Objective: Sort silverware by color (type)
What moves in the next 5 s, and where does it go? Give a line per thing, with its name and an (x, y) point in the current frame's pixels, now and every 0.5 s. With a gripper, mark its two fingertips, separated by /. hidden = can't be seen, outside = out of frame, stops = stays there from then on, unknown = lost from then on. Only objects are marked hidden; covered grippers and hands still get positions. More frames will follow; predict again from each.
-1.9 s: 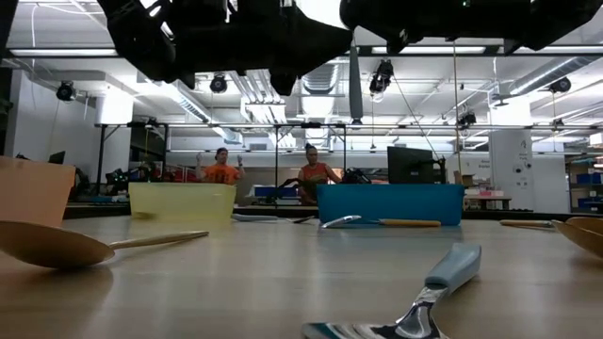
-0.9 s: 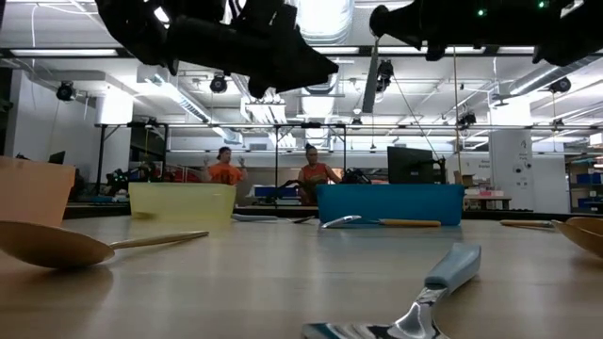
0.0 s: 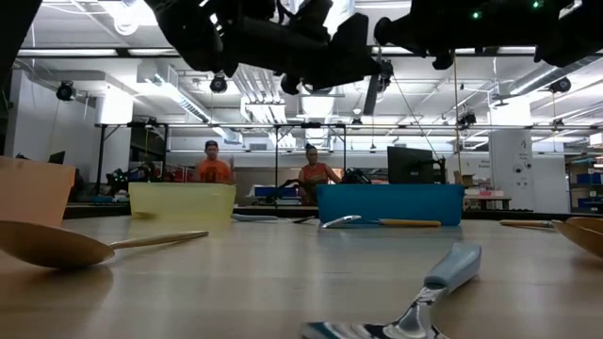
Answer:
gray-handled spoon: (376, 68) (377, 68) (375, 70) (363, 72) (297, 65) (129, 47) (5, 71) (11, 123) hidden hidden hidden
robot's left gripper: (361, 76)/(376, 70) (375, 67)/(389, 64) (380, 73)/(383, 73) (379, 76)/(380, 76) (320, 80)/(322, 80) (169, 73)/(170, 72) (14, 104)/(16, 103) outside outside outside outside

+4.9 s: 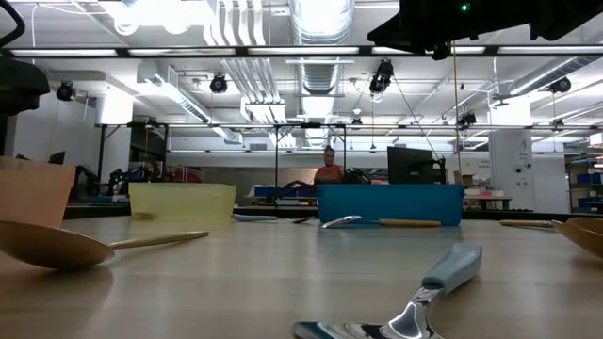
robot's left gripper: outside outside outside outside (71, 43)/(80, 27) outside outside (191, 49)/(191, 49) (224, 51)/(224, 51) (234, 75)/(234, 75) (233, 75)/(233, 75)
robot's right gripper: (367, 39)/(373, 43) (367, 39)/(373, 43) (367, 39)/(373, 43) (367, 39)/(373, 43) (367, 39)/(373, 43) (367, 39)/(372, 42) (372, 86)/(374, 87) (373, 80)/(374, 81) (378, 84)/(379, 85) (369, 135)/(370, 135) (367, 192)/(366, 191)

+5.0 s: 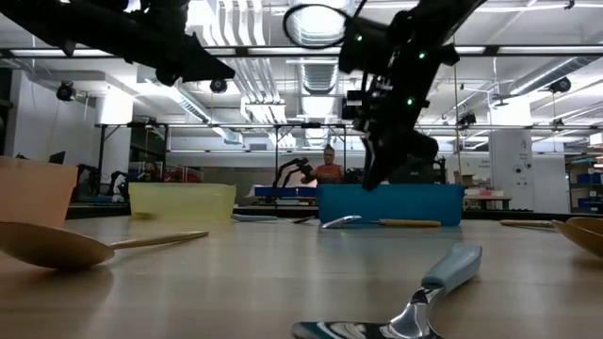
wooden-handled spoon: (382, 222) (382, 222) (382, 222) (382, 222) (373, 208) (364, 194) (334, 128) (305, 65) (303, 68) (301, 71) (297, 77)
robot's left gripper: (233, 75)/(233, 75) (231, 83)/(231, 83) (231, 84)/(231, 84) (231, 84)/(231, 84) (231, 84)/(231, 84) (234, 76)/(234, 76) (251, 58)/(251, 58) (273, 59)/(273, 55) (311, 82)/(313, 70) (323, 80)/(324, 79) (314, 106)/(314, 105)
robot's right gripper: (367, 192)/(366, 191) (364, 216)/(363, 215) (366, 212)/(362, 208) (370, 230)/(365, 224) (366, 232)/(366, 232) (351, 203)/(351, 203) (304, 104)/(304, 104) (295, 35)/(295, 36) (292, 45)/(292, 45) (292, 43)/(292, 43) (299, 73)/(302, 79)

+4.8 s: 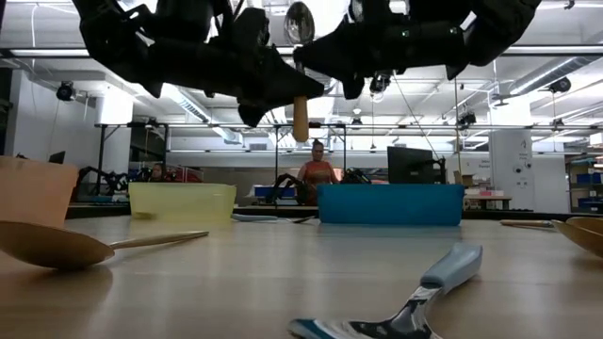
wooden-handled spoon: (300, 73) (292, 84) (290, 96) (276, 126) (285, 113) (293, 98) (287, 111) (286, 113) (299, 122) (325, 121) (348, 127)
robot's left gripper: (320, 92)/(321, 91) (298, 118)/(299, 117) (304, 118)/(305, 118) (276, 165)/(277, 165) (296, 138)/(297, 137) (309, 119)/(309, 118) (297, 137)/(297, 137) (298, 135)/(299, 134) (291, 122)/(296, 118) (259, 82)/(266, 78) (267, 83)/(275, 75)
robot's right gripper: (293, 57)/(293, 60) (314, 79)/(321, 88) (302, 76)/(310, 83) (329, 81)/(328, 87) (319, 61)/(318, 67) (303, 68)/(303, 75) (301, 71)/(300, 74) (299, 71)/(299, 71) (313, 87)/(313, 87) (341, 87)/(341, 87) (378, 103)/(379, 103)

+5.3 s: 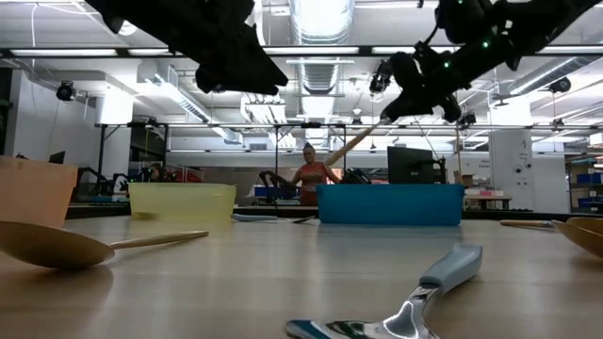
wooden-handled spoon: (360, 137) (363, 141) (365, 143) (362, 140) (365, 145) (367, 148) (369, 161) (372, 177) (371, 185) (376, 196) hidden
robot's left gripper: (276, 91)/(284, 83) (284, 88)/(293, 78) (285, 86)/(294, 76) (285, 83)/(295, 73) (284, 84)/(294, 74) (281, 85)/(292, 76) (283, 79)/(295, 70) stops
robot's right gripper: (387, 115)/(387, 115) (386, 118)/(386, 118) (388, 116)/(388, 116) (387, 117)/(387, 117) (391, 127)/(391, 127) (389, 124)/(389, 124) (388, 139)/(388, 139) (393, 152)/(393, 152) (393, 166)/(393, 166) stops

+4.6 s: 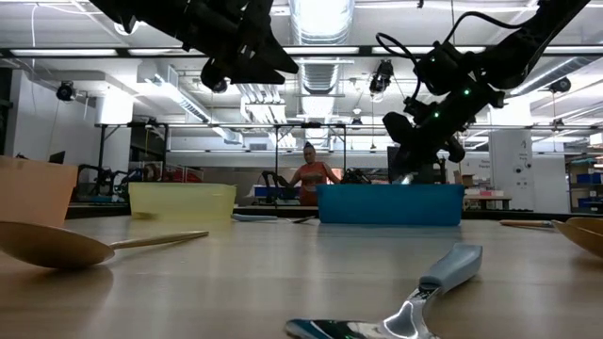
robot's left gripper: (283, 80)/(294, 71) (283, 80)/(294, 71) (283, 80)/(294, 71) (276, 95)/(286, 91) (269, 107)/(277, 105) (266, 112)/(275, 108) (268, 110)/(277, 104) (264, 97)/(270, 88) (262, 93)/(268, 82) (263, 92)/(270, 80) (264, 88)/(270, 75)
robot's right gripper: (393, 166)/(396, 167) (392, 166)/(396, 167) (391, 162)/(395, 163) (373, 133)/(375, 136) (361, 106)/(363, 110) (408, 125)/(409, 129) (422, 121)/(422, 126) (475, 135)/(473, 137) (578, 152)/(568, 153) outside outside

